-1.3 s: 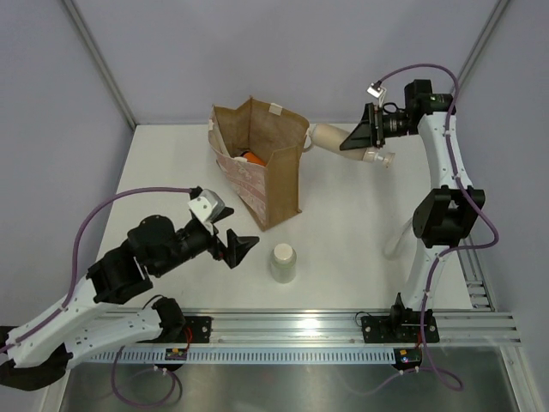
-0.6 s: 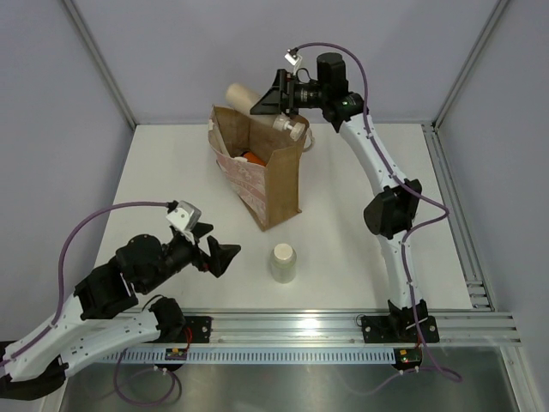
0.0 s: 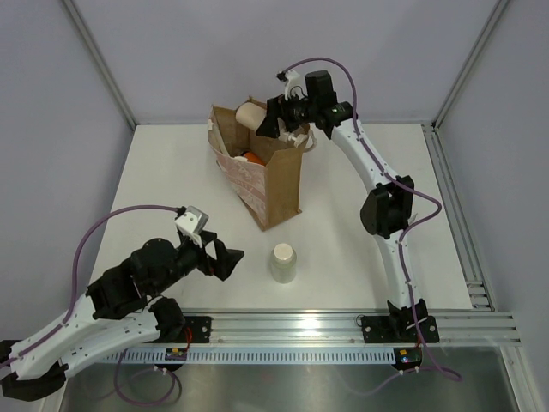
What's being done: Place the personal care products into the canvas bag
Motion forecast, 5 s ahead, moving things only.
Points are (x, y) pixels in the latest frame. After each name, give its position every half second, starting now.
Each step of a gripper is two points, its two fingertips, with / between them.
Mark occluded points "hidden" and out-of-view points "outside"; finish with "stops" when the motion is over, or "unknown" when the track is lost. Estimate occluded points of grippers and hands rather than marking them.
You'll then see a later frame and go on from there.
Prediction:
beige pump bottle: (268, 124) (262, 146) (269, 141) (266, 148) (259, 158) (255, 161) stops
pale green bottle with white cap: (283, 263) (283, 263) (283, 263) (283, 263) (283, 263) (283, 263) hidden hidden hidden (271, 184) (260, 140)
robot's left gripper: (217, 235)/(243, 251) (225, 240)/(250, 253) (234, 247)/(258, 258) (235, 247)/(259, 259) (234, 248)/(258, 260) (252, 255)/(275, 267) (264, 259)/(290, 272) (274, 248)/(298, 256) (270, 238)/(292, 246) (244, 130)/(265, 126) (246, 133)/(265, 125)
robot's right gripper: (257, 133)/(273, 123) (254, 161)/(270, 148) (262, 148)/(279, 130) (261, 147)/(281, 131) (241, 140)/(262, 124) (307, 160)/(320, 132) (354, 210)/(372, 187) (358, 227)/(379, 205) (360, 230)/(382, 209) (361, 231)/(383, 210) (363, 228)/(387, 209)

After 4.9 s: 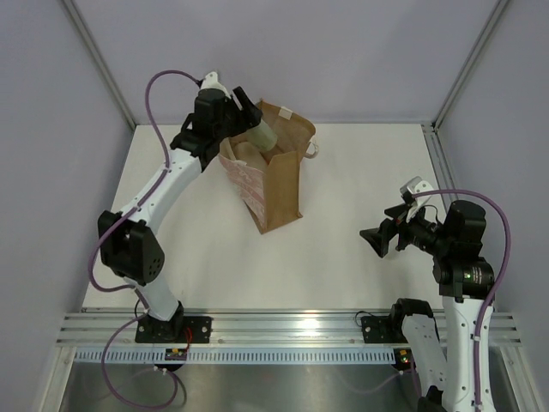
pale green bottle with white cap: (259, 133) (263, 169) (259, 174) (254, 175) (254, 175) (254, 175) (254, 175) (254, 175) (252, 175) hidden hidden
silvery white squeeze tube: (398, 239) (398, 239) (398, 239) (397, 238) (387, 236) (373, 219) (340, 167) (290, 118) (263, 153) (268, 165) (268, 165)
robot's left gripper: (242, 119)/(260, 111) (239, 122)/(266, 116) (191, 147)/(222, 152) (183, 216)/(211, 222) (178, 230)/(205, 236) (180, 231)/(206, 237) (180, 232)/(206, 239) (184, 229)/(210, 235) (185, 227)/(211, 233) (190, 230)/(216, 235) (194, 233)/(219, 238)
robot's right gripper: (361, 230)/(384, 210) (387, 202)/(419, 195) (404, 205)/(437, 214) (393, 213)/(414, 220) (397, 219)/(400, 220) (389, 213)/(389, 213) (369, 145)/(369, 145) (299, 97)/(299, 97) (252, 136)/(269, 130) (335, 127)/(362, 118) (384, 193)/(417, 192)

